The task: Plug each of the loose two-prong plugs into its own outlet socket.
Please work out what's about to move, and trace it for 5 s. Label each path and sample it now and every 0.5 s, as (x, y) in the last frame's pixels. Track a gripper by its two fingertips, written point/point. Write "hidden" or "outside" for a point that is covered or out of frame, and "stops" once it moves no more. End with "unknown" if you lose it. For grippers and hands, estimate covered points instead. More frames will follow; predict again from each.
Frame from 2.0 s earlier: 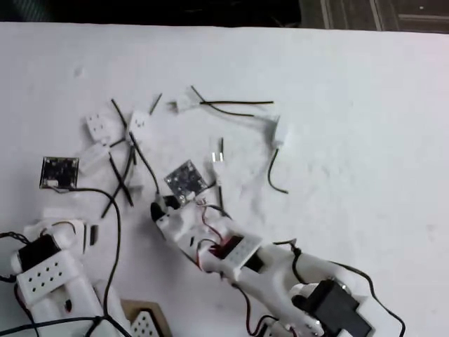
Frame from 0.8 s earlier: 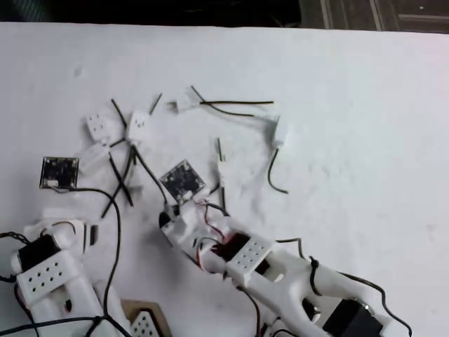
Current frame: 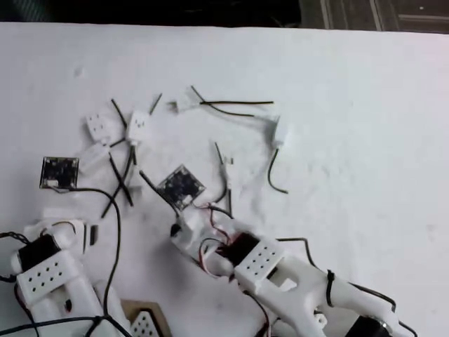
white two-prong plug with black cord: (185, 227) hidden hidden hidden hidden hidden hidden hidden hidden hidden (282, 178)
left gripper: (94, 237)/(91, 240) (94, 237)/(91, 240) (94, 237)/(91, 240) (94, 237)/(91, 240) (94, 237)/(91, 240) (94, 237)/(91, 240) (94, 237)/(91, 240) (94, 237)/(91, 240) (104, 238)/(101, 241) (156, 242)/(151, 243) (200, 243)/(194, 242)
right gripper: (174, 226)/(185, 219) (177, 226)/(188, 220) (189, 234)/(199, 227) (192, 234)/(203, 227) (195, 224)/(207, 219) (196, 211)/(208, 207) (193, 213)/(205, 208) (195, 213)/(207, 208) (211, 200)/(223, 195) (245, 181)/(258, 179) (274, 166)/(288, 167)

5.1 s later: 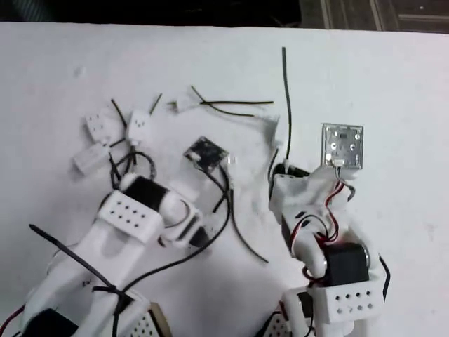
white two-prong plug with black cord: (286, 176) (287, 176) (285, 177) (282, 179) (278, 181) (235, 191) (196, 194) (179, 198) (175, 197) (173, 194) (173, 193)
white outlet socket with black cord: (206, 234) (206, 234) (201, 227) (193, 216) (185, 205) (180, 201) hidden hidden hidden hidden hidden
left gripper: (206, 242)/(201, 240) (214, 246)/(207, 243) (208, 237)/(201, 235) (192, 221)/(187, 220) (177, 205)/(172, 205) (133, 211)/(129, 213) (113, 227)/(110, 230) stops
right gripper: (279, 164)/(292, 166) (280, 164)/(293, 166) (278, 165)/(291, 166) (274, 167)/(287, 168) (270, 169)/(283, 169) (222, 179)/(234, 176) (177, 180)/(187, 174) (162, 186)/(172, 181) (159, 186)/(168, 180) (157, 183)/(166, 177) (157, 181)/(166, 176)

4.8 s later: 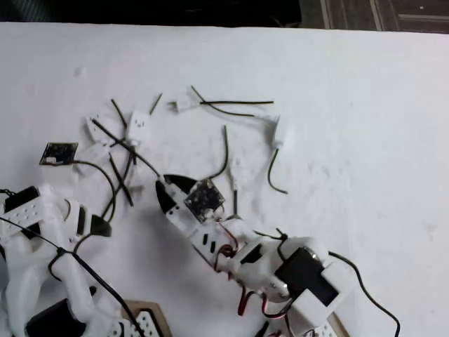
white two-prong plug with black cord: (173, 192) (174, 194) (177, 196) (181, 198) hidden hidden (181, 199) hidden hidden hidden hidden
right gripper: (156, 180)/(166, 175) (157, 183)/(166, 177) (161, 186)/(170, 179) (167, 190)/(176, 183) (170, 195)/(180, 188) (172, 200)/(182, 193) (170, 197)/(181, 190) (170, 200)/(180, 192) (172, 210)/(181, 201) (174, 209)/(184, 199) (177, 207)/(186, 198)

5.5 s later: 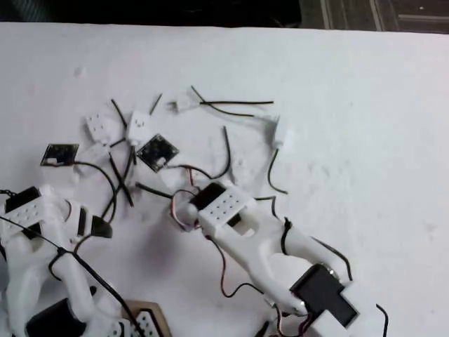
white two-prong plug with black cord: (267, 119) (267, 119) hidden hidden (282, 116) hidden (282, 116) stops
left gripper: (112, 231)/(110, 234) (112, 231)/(110, 234) (112, 231)/(110, 234) (112, 231)/(110, 234) (112, 231)/(110, 234) (108, 224)/(106, 228) (107, 182)/(104, 185) (115, 146)/(112, 148) (127, 134)/(123, 135) (169, 141)/(164, 141) (164, 131)/(159, 131)
right gripper: (180, 206)/(189, 197) (194, 191)/(203, 182) (241, 155)/(252, 150) (278, 130)/(291, 128) (277, 142)/(293, 139) (247, 165)/(276, 159) (240, 184)/(270, 175) (240, 187)/(269, 178) (239, 187)/(268, 178) (243, 185)/(272, 177) (243, 185)/(272, 177)

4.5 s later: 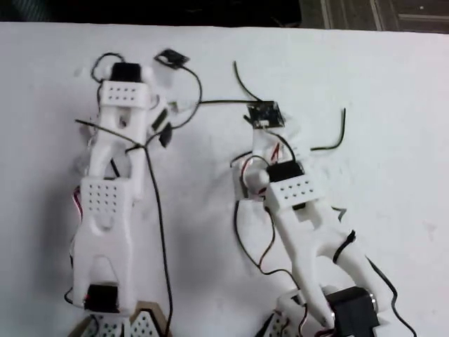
white outlet socket with black cord: hidden (146, 130) (151, 130) (173, 145) (187, 156) (183, 158) (178, 161) (176, 164) (173, 179) (170, 196) (168, 210)
left gripper: (169, 141)/(164, 141) (164, 131)/(159, 131) (153, 130)/(148, 130) (167, 138)/(162, 138) (181, 150)/(175, 150) (186, 161)/(169, 150) (191, 168)/(163, 148) (185, 171)/(167, 156) (181, 185)/(165, 172) (176, 202)/(161, 189) (165, 215)/(152, 204)

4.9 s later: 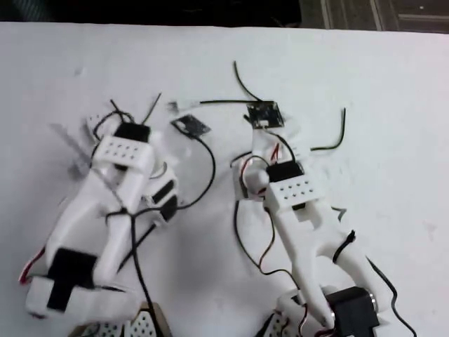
white two-prong plug with black cord: (243, 173) hidden hidden hidden hidden (239, 189) (238, 202) (238, 206) (237, 207) (233, 207) (230, 206)
white two-prong plug with black cord: (282, 116) (282, 116) (282, 116) (286, 112) (292, 108) (291, 109) hidden (291, 109) stops
white outlet socket with black cord: (286, 131) (286, 131) (286, 131) (290, 127) (296, 121) (296, 121) hidden (296, 121) stops
left gripper: (173, 216)/(158, 203) (137, 219)/(128, 216) (119, 237)/(112, 236) stops
right gripper: (243, 185)/(272, 177) (244, 185)/(272, 176) (235, 177)/(263, 167) (228, 174)/(254, 166) (238, 188)/(258, 178) (251, 196)/(265, 184) (272, 203)/(278, 189) (266, 198)/(276, 183) (248, 198)/(264, 187) (239, 206)/(258, 203) (241, 204)/(258, 206)

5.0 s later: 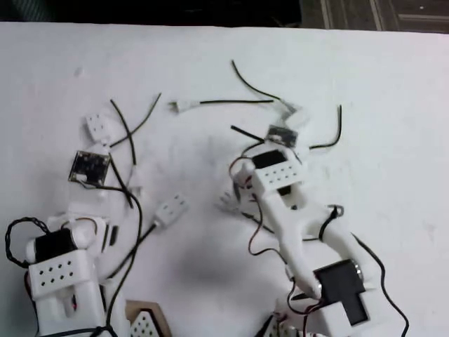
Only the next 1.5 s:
right gripper: (241, 204)/(258, 206) (258, 206)/(275, 208) (276, 207)/(293, 209) (290, 208)/(307, 210)

